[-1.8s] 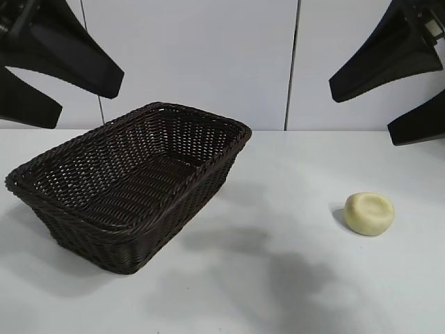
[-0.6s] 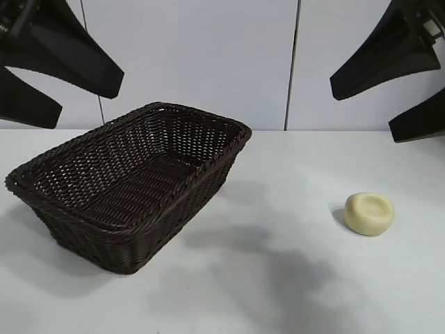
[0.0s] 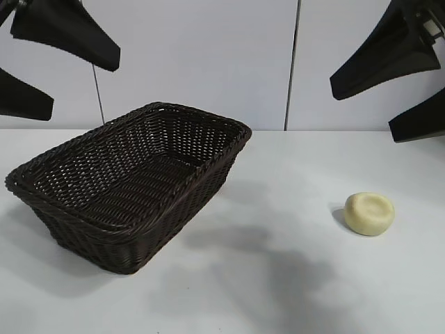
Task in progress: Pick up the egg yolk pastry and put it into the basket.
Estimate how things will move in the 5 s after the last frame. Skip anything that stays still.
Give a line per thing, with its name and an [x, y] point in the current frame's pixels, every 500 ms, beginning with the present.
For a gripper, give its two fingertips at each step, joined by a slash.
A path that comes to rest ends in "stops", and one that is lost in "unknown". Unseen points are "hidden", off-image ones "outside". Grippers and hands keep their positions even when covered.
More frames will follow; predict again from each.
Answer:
dark brown wicker basket: [130, 184] [130, 184] [130, 184] [130, 184] [130, 184] [130, 184] [139, 185] [151, 181] [161, 169] [166, 149] [174, 173]
left gripper: [118, 59]/[51, 109] [91, 74]/[23, 120] [73, 95]/[2, 139] [95, 151]/[14, 203] [93, 177]/[23, 240] [90, 197]/[29, 260] [73, 210]/[46, 244] [69, 205]/[60, 223] [70, 176]/[60, 190] [66, 144]/[50, 149] [78, 162]/[61, 166]

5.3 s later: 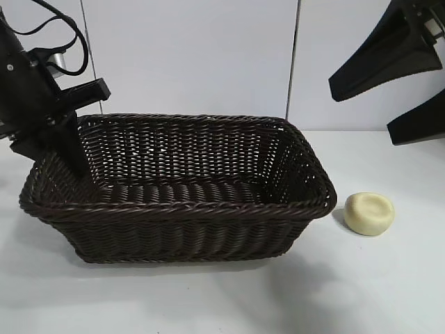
dark brown wicker basket: [178, 189] [186, 197] [192, 207] [193, 212] stops
left gripper: [85, 174]/[67, 177] [92, 184]/[75, 185] [101, 184]/[78, 188] [117, 161]/[58, 184] [98, 120]/[35, 139] outside outside outside outside outside outside

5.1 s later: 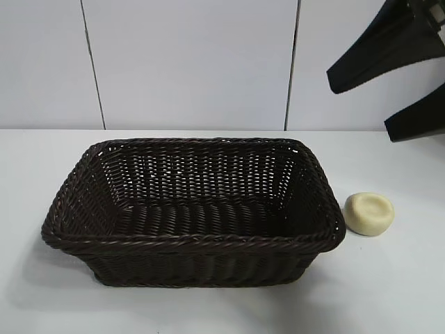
pale yellow egg yolk pastry: [369, 214] [369, 214] [369, 214] [369, 214] [367, 213] [364, 212] [365, 185] [355, 142] [289, 102] [184, 144] [195, 188]
right gripper: [330, 82]/[388, 131] [360, 83]/[425, 116] [380, 132]/[444, 152] [369, 169]/[431, 192] [355, 185]/[408, 207] [349, 194]/[388, 211] [359, 173]/[385, 181] [357, 133]/[374, 134] [292, 92]/[310, 93] [187, 138]/[204, 137] [194, 182]/[213, 180]

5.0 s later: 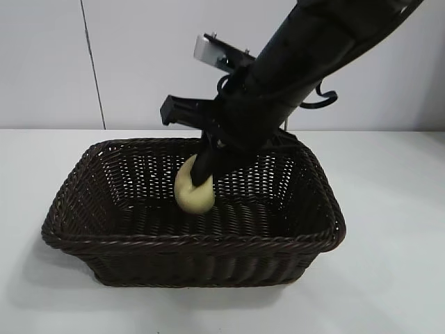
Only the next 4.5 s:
pale yellow egg yolk pastry: [194, 184] [202, 217] stops
right gripper: [195, 180]/[212, 177] [179, 193]/[221, 197] [161, 140]/[235, 147] [251, 116]/[320, 114] [373, 108]/[441, 112] [391, 111]/[444, 114] outside outside outside outside

